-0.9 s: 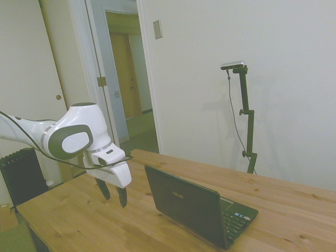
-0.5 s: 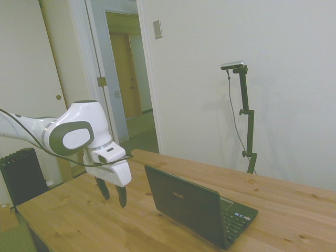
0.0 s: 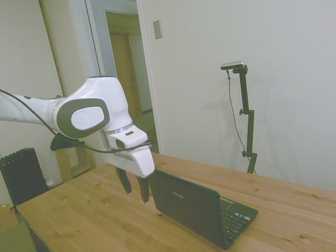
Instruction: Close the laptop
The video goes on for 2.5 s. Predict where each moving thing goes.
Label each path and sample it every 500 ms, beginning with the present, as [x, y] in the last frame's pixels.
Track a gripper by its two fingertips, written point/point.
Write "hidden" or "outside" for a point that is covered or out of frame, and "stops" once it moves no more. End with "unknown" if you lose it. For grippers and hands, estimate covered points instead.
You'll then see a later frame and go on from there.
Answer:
black laptop: [197, 208] [197, 208] [197, 208] [198, 208] [201, 206] [205, 204]
gripper: [145, 198]/[129, 190] [176, 192]/[158, 184] [176, 190]/[158, 183] [175, 191]/[166, 187] [180, 186]/[178, 185] [206, 186]/[206, 186]

